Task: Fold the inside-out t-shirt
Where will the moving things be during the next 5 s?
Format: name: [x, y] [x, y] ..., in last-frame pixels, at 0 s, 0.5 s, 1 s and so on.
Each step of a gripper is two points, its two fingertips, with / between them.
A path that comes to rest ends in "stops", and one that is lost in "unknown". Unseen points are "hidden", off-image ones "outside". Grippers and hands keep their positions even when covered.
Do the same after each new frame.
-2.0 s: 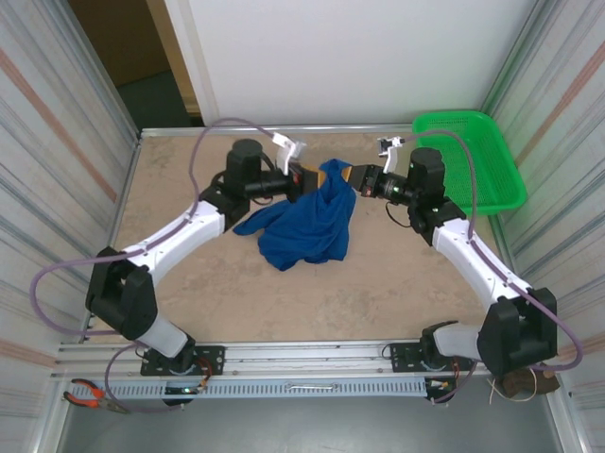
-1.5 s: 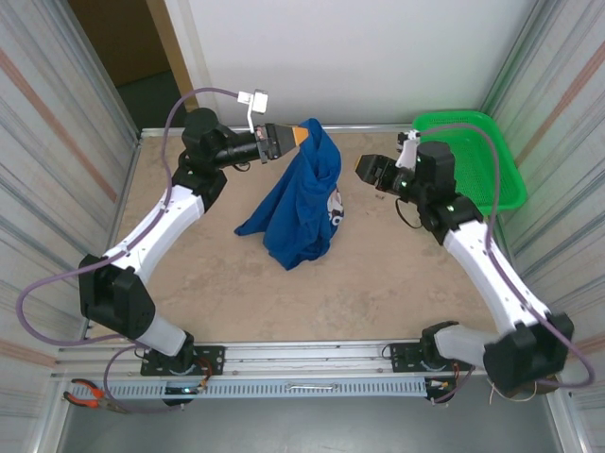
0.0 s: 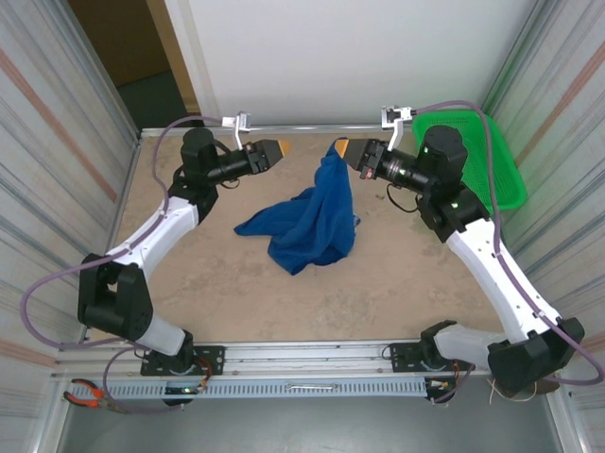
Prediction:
blue t-shirt: [315, 219] [316, 220] [315, 226] [315, 231] [316, 237] [316, 238] [320, 226] [323, 206] [325, 185] [329, 174] [327, 191]
robot's left gripper: [284, 149]/[289, 148] [305, 173]/[316, 182] [305, 157]/[320, 164] [318, 235]/[332, 241] [319, 210]/[333, 217] [328, 212]/[342, 221] [340, 216]/[340, 216] [297, 85]/[298, 86] [292, 160]/[306, 165] [324, 194]/[342, 208] [322, 157]/[344, 173]
robot's right gripper: [339, 143]/[339, 143] [336, 146]/[336, 146] [340, 164]/[340, 164] [353, 203]/[353, 203] [358, 212]/[358, 212] [358, 212]/[358, 212] [360, 209]/[360, 209] [385, 113]/[385, 113] [371, 124]/[372, 124] [365, 115]/[365, 115] [365, 119]/[365, 119]

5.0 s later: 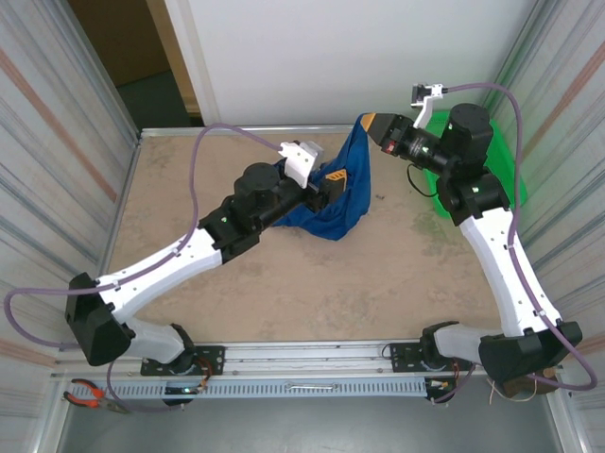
blue t-shirt: [327, 191] [327, 191] [321, 177] [340, 191] [366, 179] [337, 198] [309, 216] [299, 222] [302, 220] [304, 218] [307, 226]
robot's left gripper: [323, 157]/[344, 173] [340, 153]/[352, 162] [316, 112]/[317, 112] [291, 133]/[307, 142] [316, 202]/[341, 220] [338, 203]/[339, 203] [242, 168]/[260, 166] [268, 212]/[294, 216] [263, 255]/[294, 260] [280, 260]/[281, 260] [220, 170]/[228, 168]
robot's right gripper: [365, 119]/[365, 119] [363, 121]/[363, 121] [379, 117]/[379, 117] [379, 86]/[379, 86] [368, 64]/[368, 64] [376, 71]/[376, 71] [336, 57]/[343, 61] [335, 174]/[354, 185] [318, 254]/[341, 260] [320, 259]/[320, 259] [354, 194]/[354, 194]

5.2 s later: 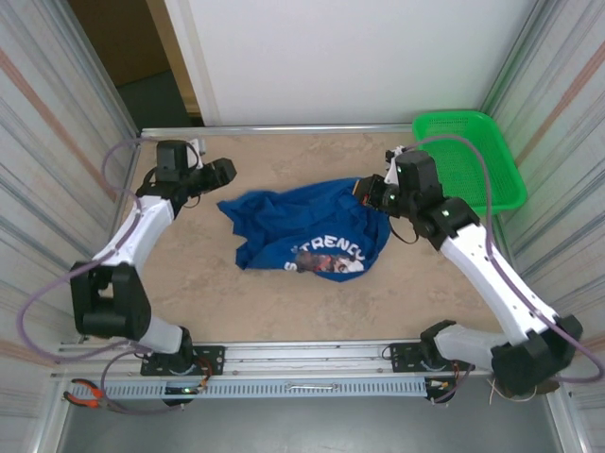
blue t-shirt: [308, 229] [321, 232] [323, 232] [320, 233] [306, 238] [307, 239] [307, 241] [309, 241] [311, 238] [305, 236] [300, 235]
robot's left gripper: [215, 176]/[233, 169] [279, 207]/[301, 212] [322, 213]/[341, 227] [314, 197]/[314, 197] [306, 211]/[306, 212] [304, 215]/[304, 215] [288, 230]/[291, 231] [278, 212]/[294, 224] [302, 208]/[311, 217] [309, 194]/[309, 195] [314, 194]/[314, 195]
robot's right gripper: [357, 188]/[357, 188] [354, 194]/[354, 194] [353, 194]/[354, 194] [358, 173]/[375, 186] [337, 213]/[362, 215] [323, 209]/[340, 208] [326, 194]/[326, 194] [326, 194]/[326, 194] [325, 188]/[325, 188] [335, 171]/[353, 171] [312, 229]/[322, 227]

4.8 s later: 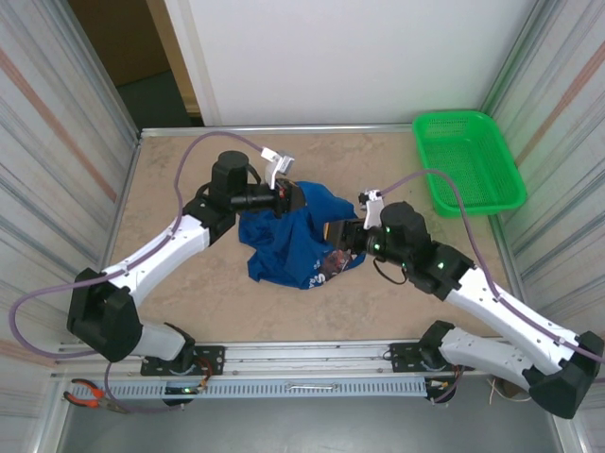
robot's left gripper: [313, 194]/[314, 195] [315, 197]/[315, 198] [316, 199]/[317, 199] [301, 193]/[301, 193] [282, 203]/[293, 204] [305, 206]/[320, 219] [310, 198]/[311, 198] [311, 206]/[311, 206] stops
robot's right gripper: [326, 225]/[338, 224] [317, 208]/[332, 210] [320, 200]/[338, 202] [332, 198]/[332, 198] [330, 187]/[330, 187] [331, 188]/[331, 188] [342, 185]/[342, 185] [353, 179]/[360, 187] [332, 192]/[344, 196] [315, 192]/[321, 196] [323, 188]/[323, 188]

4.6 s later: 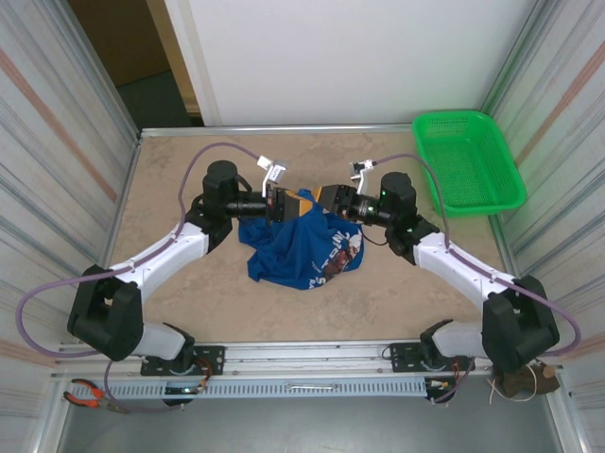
blue t-shirt: [302, 242] [305, 241] [308, 241] [305, 240] [301, 238] [301, 240] [302, 240] [302, 237] [315, 219] [311, 233] [307, 237]
robot's left gripper: [311, 206]/[311, 207] [308, 205]/[308, 205] [295, 199]/[307, 210] [319, 201]/[332, 211] [297, 191]/[297, 191] [304, 200]/[304, 200] [305, 200]/[305, 200] [306, 201]/[307, 202] [287, 177]/[300, 183] [330, 192]/[351, 208] [314, 183]/[315, 183]
robot's right gripper: [312, 194]/[318, 197] [332, 182]/[332, 182] [344, 171]/[344, 171] [321, 182]/[321, 182] [337, 164]/[353, 167] [316, 210]/[331, 203] [316, 193]/[332, 188] [326, 182]/[326, 182] [361, 134]/[361, 134] [339, 152]/[339, 152] [348, 152]/[349, 152]

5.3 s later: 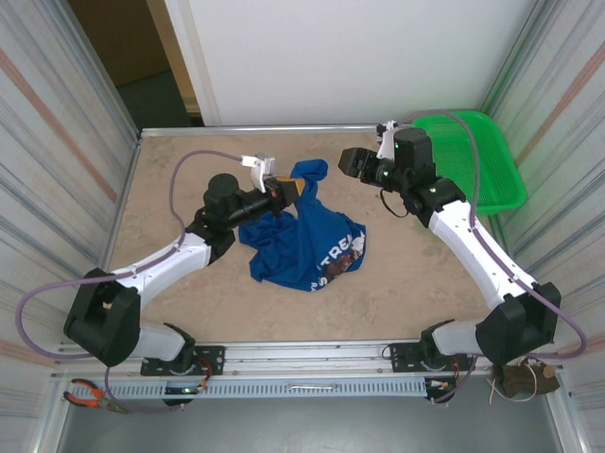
robot's left gripper: [304, 183]/[304, 183] [312, 201]/[312, 201] [306, 202]/[307, 203] [295, 191]/[304, 198] [321, 195]/[338, 207] [326, 184]/[343, 197] [331, 193]/[332, 194] [315, 184]/[316, 184] [317, 187]/[318, 187] [317, 186]/[317, 186] [295, 174]/[295, 174]
robot's right gripper: [340, 158]/[355, 162] [329, 194]/[344, 197] [328, 195]/[328, 195] [353, 159]/[353, 159] [342, 172]/[343, 172] [340, 177]/[340, 177] [338, 176]/[339, 176] [336, 185]/[353, 187] [327, 207]/[343, 207] [327, 206]/[329, 206] [346, 182]/[346, 182]

